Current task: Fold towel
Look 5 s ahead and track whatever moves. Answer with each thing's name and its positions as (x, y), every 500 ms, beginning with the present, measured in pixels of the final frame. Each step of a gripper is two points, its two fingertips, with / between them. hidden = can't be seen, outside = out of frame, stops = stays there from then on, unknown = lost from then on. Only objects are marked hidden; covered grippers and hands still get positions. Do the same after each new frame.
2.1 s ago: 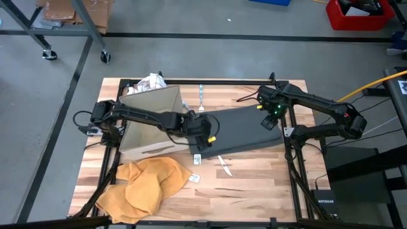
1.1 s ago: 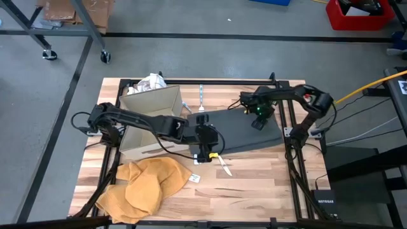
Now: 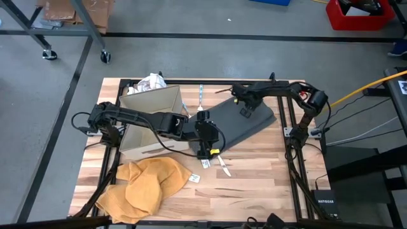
dark gray towel: (232, 123) (232, 123) (232, 123) (239, 119) (241, 117) (242, 116) (242, 116) (243, 118) (245, 121) (247, 124) (248, 125)
robot's right gripper: (253, 104)/(254, 103) (239, 108)/(239, 107) (244, 131)/(244, 130) (256, 123)/(257, 123) (263, 121)/(263, 121) (252, 126)/(252, 126) (240, 137)/(240, 137) (234, 148)/(234, 147) (257, 160)/(257, 160) (268, 168)/(268, 167) (261, 157)/(261, 157)

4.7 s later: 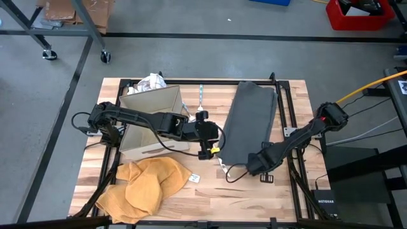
dark gray towel: (248, 125) (248, 125) (248, 125) (248, 125) (248, 125) (248, 125) (248, 125) (248, 127) (247, 133) (245, 139) (245, 139)
knife with orange handle: (219, 157) (219, 157) (219, 157) (219, 157) (219, 157) (219, 157) (219, 157) (218, 157) (214, 156) (211, 155) (211, 155)
robot's left gripper: (218, 132)/(219, 140) (226, 142)/(227, 148) (226, 147)/(227, 153) (222, 145)/(223, 151) (221, 153)/(221, 159) (225, 158)/(225, 164) (228, 143)/(228, 149) (221, 140)/(222, 146) (221, 158)/(220, 164) (231, 154)/(231, 160) (229, 158)/(228, 165)
robot's right gripper: (265, 164)/(265, 164) (259, 153)/(259, 153) (260, 156)/(260, 156) (261, 154)/(261, 154) (264, 151)/(264, 150) (264, 150)/(264, 150) (263, 150)/(263, 149) (263, 149)/(263, 148) (263, 149)/(263, 148) (263, 149)/(263, 148) (261, 162)/(261, 153)

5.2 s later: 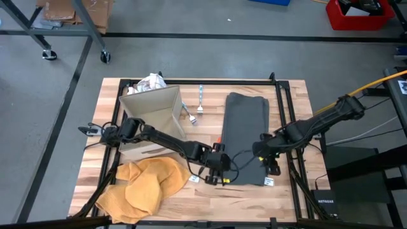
dark gray towel: (245, 139) (245, 139) (245, 139) (245, 139) (245, 139) (245, 139) (245, 139) (245, 139) (245, 142) (244, 145) (243, 151)
robot's left gripper: (225, 164)/(223, 170) (223, 172)/(220, 178) (226, 172)/(224, 178) (226, 170)/(224, 176) (226, 167)/(224, 174) (226, 166)/(224, 172) (222, 171)/(219, 177) (221, 172)/(218, 178) (223, 172)/(219, 177) (221, 176)/(221, 177) (219, 185)/(218, 185)
robot's right gripper: (262, 168)/(261, 159) (263, 172)/(261, 163) (265, 171)/(262, 162) (269, 168)/(267, 159) (268, 167)/(266, 158) (269, 169)/(267, 160) (267, 177)/(266, 168) (266, 186)/(265, 177) (264, 185)/(263, 176) (264, 182)/(264, 181) (261, 194)/(261, 193)

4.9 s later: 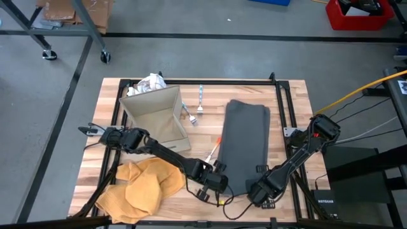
dark gray towel: (244, 148) (243, 162) (244, 160) (243, 173) (241, 179) (241, 178) (241, 174) stops
robot's left gripper: (219, 182)/(219, 182) (221, 202)/(221, 202) (228, 191)/(228, 191) (225, 209)/(225, 209) (225, 219)/(225, 219) (233, 198)/(233, 198) (229, 184)/(229, 184) (223, 175)/(223, 176) (216, 169)/(218, 173) (224, 175)/(225, 181) (227, 192)/(226, 199)
robot's right gripper: (262, 190)/(262, 189) (265, 209)/(265, 209) (272, 185)/(272, 184) (272, 205)/(272, 204) (269, 218)/(269, 217) (271, 198)/(271, 198) (269, 178)/(270, 178) (269, 174)/(269, 173) (270, 170)/(271, 168) (273, 171)/(275, 165) (274, 199)/(274, 191)

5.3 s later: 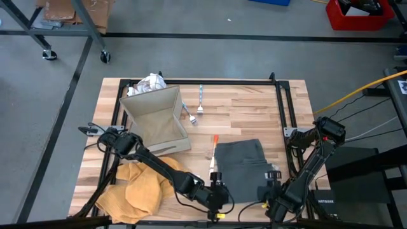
robot's right gripper: (270, 197)/(269, 189) (271, 181)/(269, 173) (272, 178)/(271, 170) (268, 190)/(266, 182) (268, 192)/(267, 185) (269, 202)/(267, 194) (267, 201)/(266, 193) (266, 202)/(265, 194) (264, 203)/(264, 196) (259, 199)/(259, 192) (258, 200)/(258, 197)

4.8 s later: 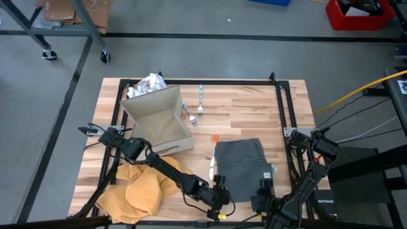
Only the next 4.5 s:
dark gray towel: (243, 170) (245, 183) (242, 196) (238, 200) (236, 191) (234, 186) (232, 183) (230, 181) (229, 182) (226, 181)
robot's left gripper: (228, 196)/(227, 201) (224, 211)/(224, 211) outside (230, 212)/(230, 212) (222, 195)/(222, 196) (216, 191)/(216, 191) (214, 192)/(214, 192) (217, 195)/(217, 195) (213, 197)/(213, 197) (208, 191)/(208, 191)
robot's right gripper: (258, 199)/(258, 192) (257, 214)/(257, 212) outside (254, 207)/(254, 206) (251, 188)/(251, 187) (243, 178)/(243, 178) (240, 175)/(240, 175) (241, 179)/(241, 178) (242, 175)/(242, 174) (235, 168)/(235, 167)

